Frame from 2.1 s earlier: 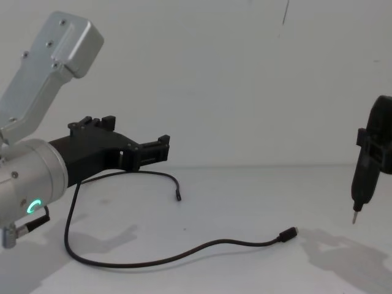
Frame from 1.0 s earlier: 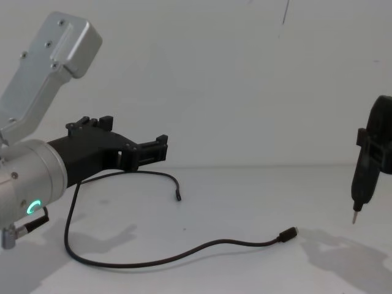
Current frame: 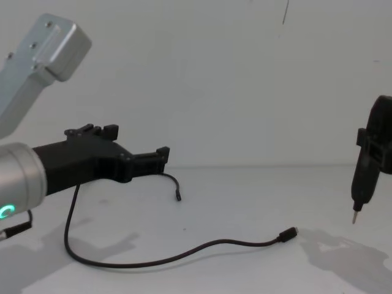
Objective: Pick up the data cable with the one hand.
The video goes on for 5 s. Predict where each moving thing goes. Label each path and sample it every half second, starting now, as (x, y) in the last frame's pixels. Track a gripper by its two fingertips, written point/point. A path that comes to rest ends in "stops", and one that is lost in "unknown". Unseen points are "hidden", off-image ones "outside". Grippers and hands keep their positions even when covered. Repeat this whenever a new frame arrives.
black data cable: (156, 230) (156, 230) (156, 230) (156, 230) (156, 230) (156, 230) (156, 230) (156, 230) (156, 230) (156, 230) (148, 226)
robot's left gripper: (121, 126)/(169, 150) (124, 140)/(162, 169) (153, 156)/(184, 186) (165, 184)/(194, 215) (172, 195)/(201, 227) (179, 196)/(208, 229) (192, 201)/(220, 235) (197, 209)/(227, 244) (195, 214)/(226, 249) (193, 217)/(222, 246) (200, 225)/(213, 237)

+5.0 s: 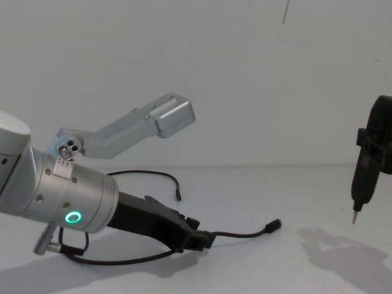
black data cable: (148, 226) (143, 224) (146, 218) (152, 202) (156, 184) (158, 175) stops
black voltage tester pen: (371, 154) (371, 154) (357, 125) (337, 84) (326, 61) (327, 42) (332, 34) (333, 30) (334, 28) (337, 30) (338, 32)
robot's left gripper: (200, 225)/(213, 237) (202, 229)/(205, 232) (205, 218)/(207, 221) (203, 191)/(206, 194) (195, 160)/(197, 164) (191, 151)/(194, 154) (190, 147)/(192, 151) stops
robot's right gripper: (364, 138)/(379, 136) (364, 138)/(379, 136) (351, 110)/(365, 108) (328, 62)/(342, 61) (317, 46)/(331, 45) (321, 26)/(335, 25) (329, 12)/(343, 12) (332, 8)/(347, 8) (333, 6)/(348, 7) (337, 10)/(351, 11) (338, 12)/(353, 13)

